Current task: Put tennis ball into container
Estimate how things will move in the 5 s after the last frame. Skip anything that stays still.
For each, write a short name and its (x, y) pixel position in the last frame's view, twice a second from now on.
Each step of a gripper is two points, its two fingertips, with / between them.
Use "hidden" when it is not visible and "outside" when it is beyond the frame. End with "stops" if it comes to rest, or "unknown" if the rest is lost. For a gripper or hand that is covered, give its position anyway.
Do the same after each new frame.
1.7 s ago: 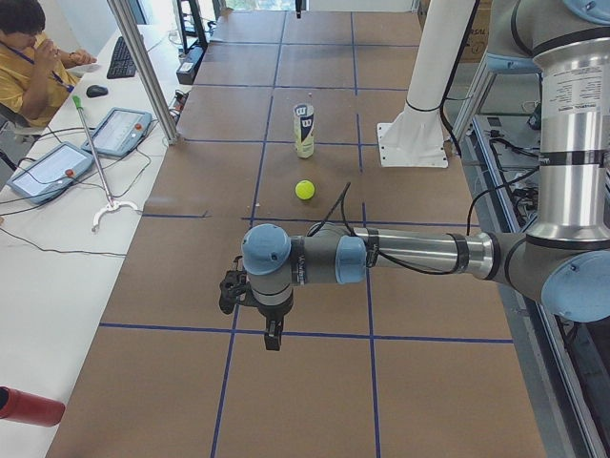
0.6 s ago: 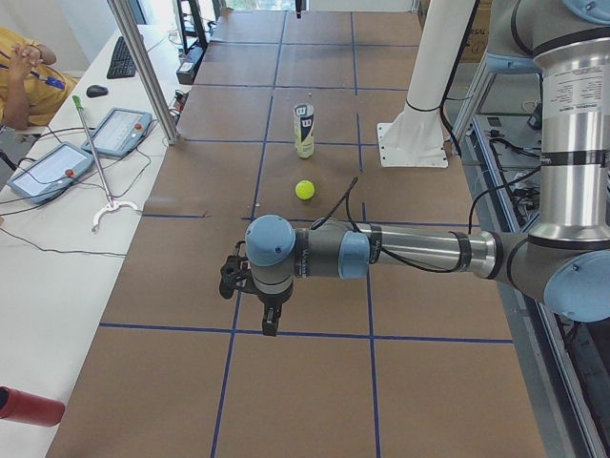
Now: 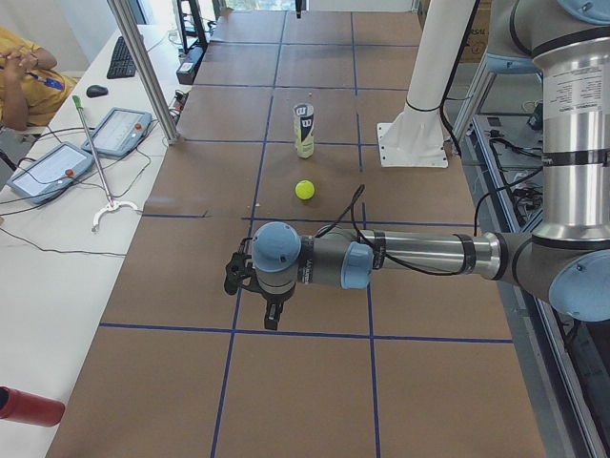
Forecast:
yellow tennis ball: (305, 190) (305, 190) (305, 190) (305, 190) (305, 190) (305, 190) (305, 190) (305, 190) (305, 179) (305, 157) (306, 132)
left gripper: (271, 329)/(274, 320) (274, 267)/(275, 259) (278, 207)/(278, 199) (295, 186)/(292, 180) (302, 188)/(300, 180) (307, 192)/(305, 184) (310, 198)/(304, 189) (309, 201)/(304, 193) (309, 188)/(304, 180) (311, 165)/(304, 158) (313, 140)/(304, 133)

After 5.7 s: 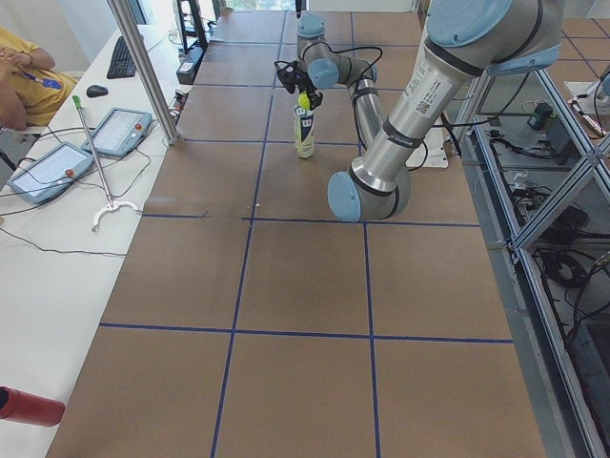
yellow tennis ball: (307, 100) (304, 102) (303, 106) (304, 110) (304, 114) stops
left gripper: (315, 107)/(304, 101) (311, 108)/(301, 102) (307, 111)/(299, 104) (303, 114)/(298, 107) (298, 121)/(295, 113) (266, 215)/(268, 206) (247, 288)/(252, 277) (251, 319)/(257, 308) (256, 350)/(262, 339) (259, 364)/(265, 354) (262, 364)/(266, 353)

